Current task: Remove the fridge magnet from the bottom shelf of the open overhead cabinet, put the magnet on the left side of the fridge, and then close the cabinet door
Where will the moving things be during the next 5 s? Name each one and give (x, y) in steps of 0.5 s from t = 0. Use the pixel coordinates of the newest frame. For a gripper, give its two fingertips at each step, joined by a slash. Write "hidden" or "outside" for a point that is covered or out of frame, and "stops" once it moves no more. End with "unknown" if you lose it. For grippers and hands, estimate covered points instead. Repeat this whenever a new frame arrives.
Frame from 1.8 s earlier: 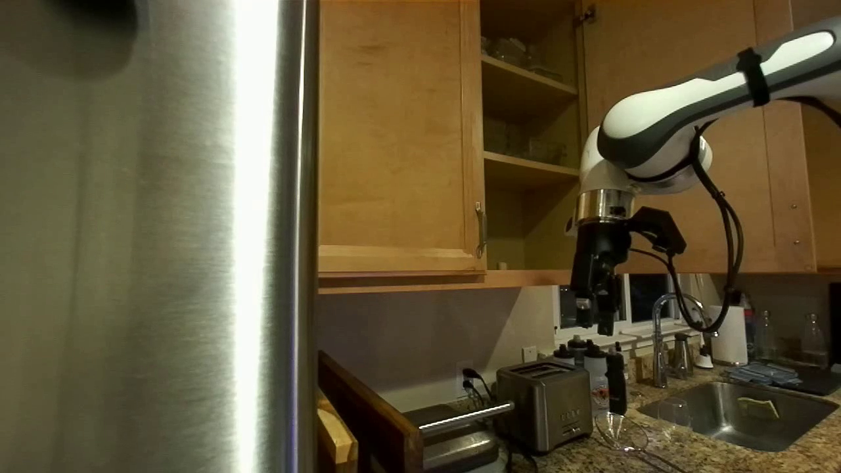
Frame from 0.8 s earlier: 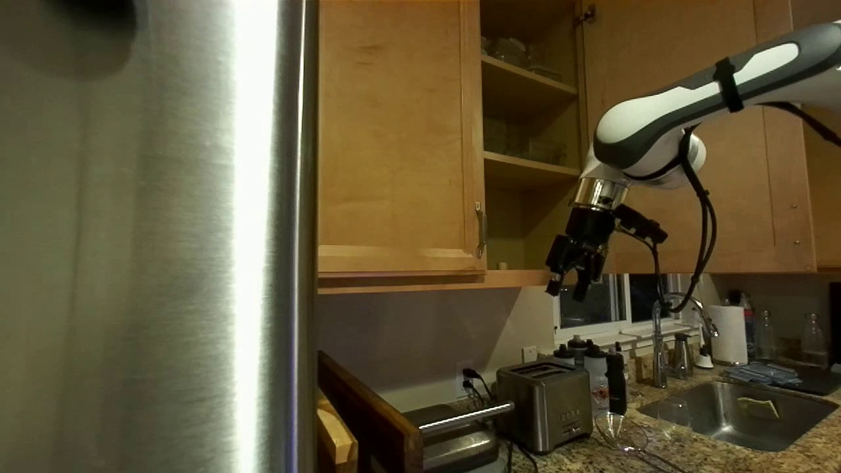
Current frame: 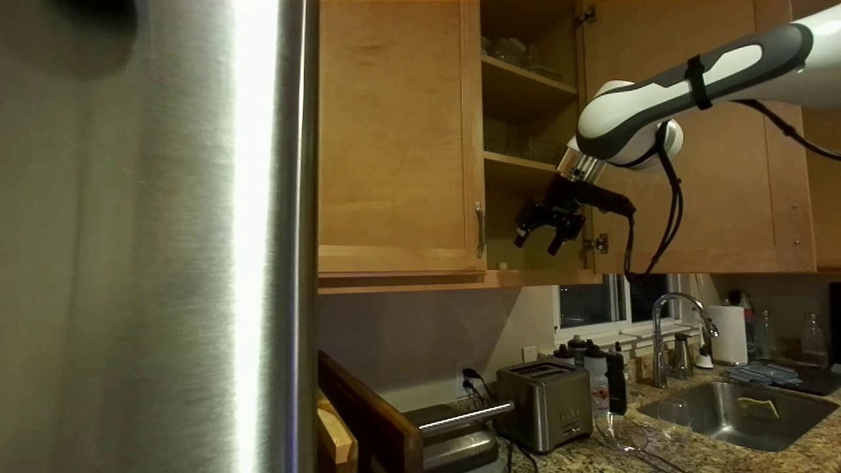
gripper: (550, 253)/(520, 247) (549, 251)/(518, 244) (546, 245)/(513, 237) (533, 245)/(500, 237) (527, 252)/(494, 245) (524, 269)/(493, 265) (511, 267)/(497, 265) (508, 267)/(498, 266) (511, 259)/(501, 257) (523, 261)/(512, 259) (531, 258)/(519, 257)

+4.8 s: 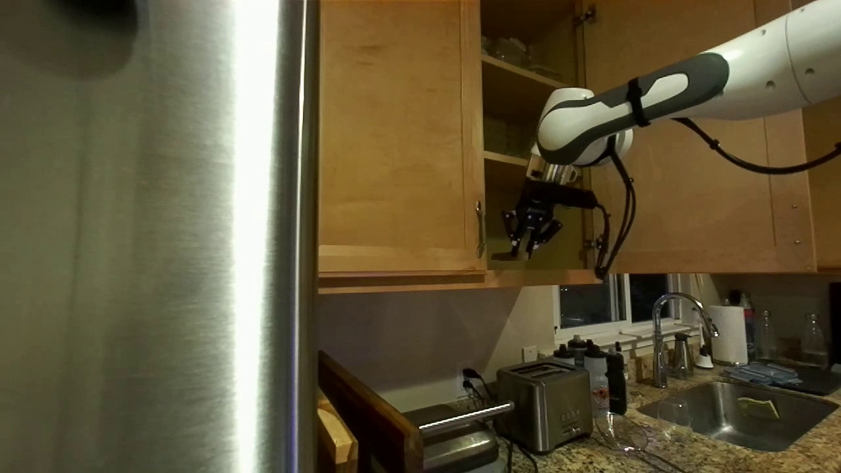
wooden tongs fridge magnet: (509, 258) (516, 262) (522, 265) (524, 268) (537, 280) (548, 298) (545, 330) (516, 314) (514, 311) (519, 325) (513, 329)
gripper: (526, 257)/(515, 255) (539, 268)/(527, 266) (541, 269)/(529, 267) (541, 269)/(529, 268) (552, 284)/(540, 283) (573, 312)/(559, 310) (576, 339)/(561, 335) (551, 321)/(537, 311) (550, 319)/(536, 309) (556, 328)/(539, 317) (551, 312)/(529, 299)

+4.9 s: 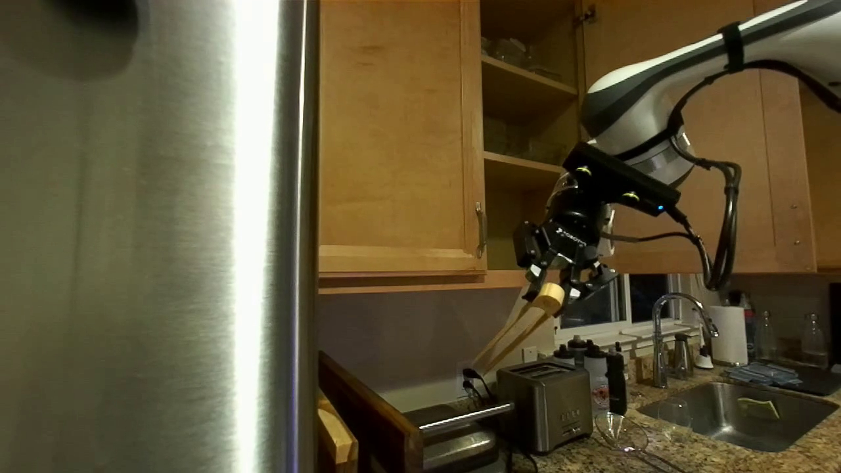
wooden tongs fridge magnet: (519, 328) (477, 332) (466, 335) (458, 339) (437, 330) (394, 341) (328, 378) (316, 399) stops
gripper: (555, 315)/(534, 302) (508, 292)/(483, 280) (487, 284)/(461, 274) (487, 284)/(460, 274) (471, 250)/(442, 243) (419, 203)/(390, 201) (326, 263)/(310, 261) (306, 284)/(293, 281) (320, 271)/(280, 264) (371, 248)/(319, 242) (442, 286)/(389, 273)

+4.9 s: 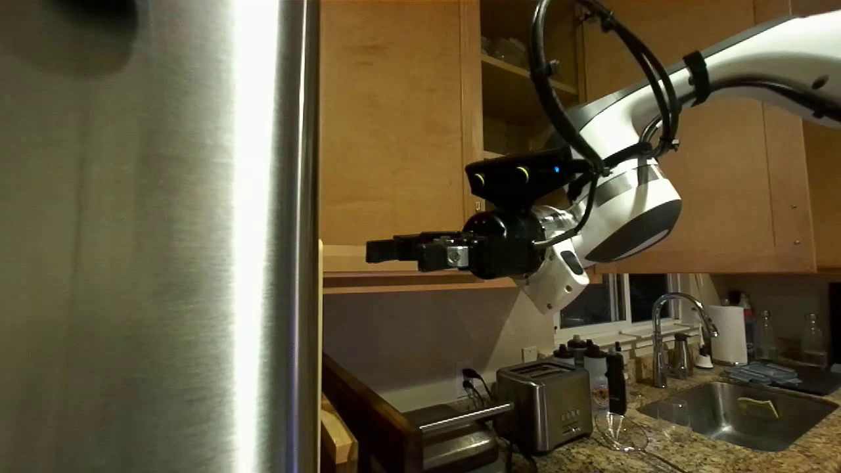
gripper: (418, 266)/(370, 258) (528, 325)/(453, 307) (615, 317)/(523, 309) (631, 325)/(548, 327) (628, 324)/(546, 326) (639, 317)/(579, 328) (626, 298)/(591, 308) (634, 291)/(609, 300) (634, 290)/(609, 300) (655, 282)/(635, 297) (680, 281)/(668, 294)

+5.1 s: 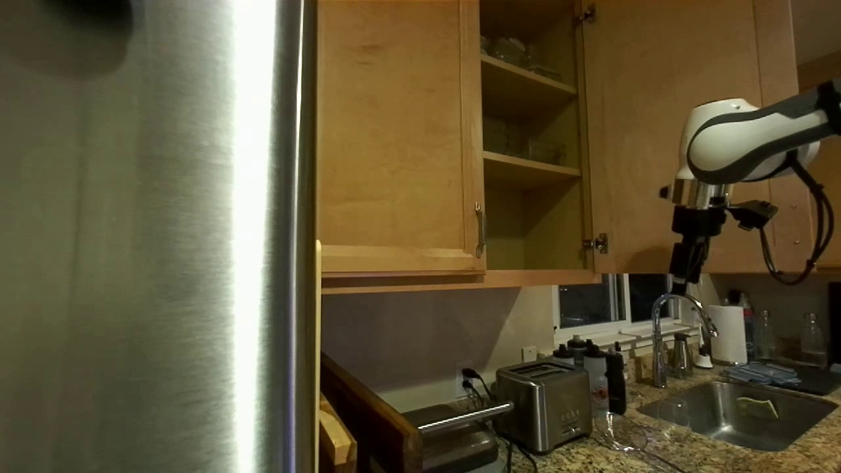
gripper: (691, 282)/(679, 294) (703, 283)/(690, 295) (706, 285)/(693, 297) (735, 287)/(719, 299) (757, 277)/(730, 287) (790, 272)/(759, 287) (836, 267)/(799, 285) (823, 263)/(787, 282) (829, 264)/(793, 286) (826, 261)/(791, 284) (815, 262)/(782, 285)

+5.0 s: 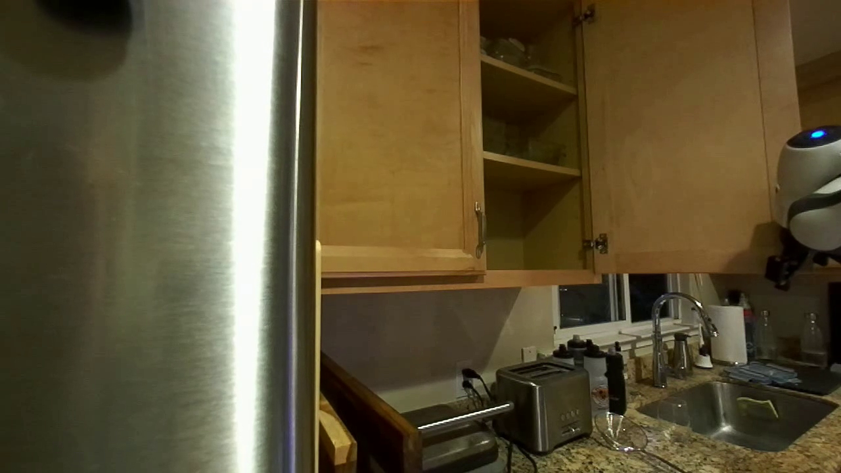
wooden cabinet door: (694, 129) (694, 129) (693, 129) (690, 128) (688, 128) (672, 126) (652, 123) (629, 123) (603, 125) (578, 127) (569, 128)
gripper: (815, 262)/(782, 285) (814, 263)/(782, 286) (812, 263)/(783, 287) (814, 263)/(787, 289) (808, 263)/(786, 294) (781, 260)/(765, 296) (744, 257)/(736, 294) (668, 245)/(670, 280) (612, 248)/(620, 279) (638, 253)/(638, 276) (655, 264)/(649, 282)

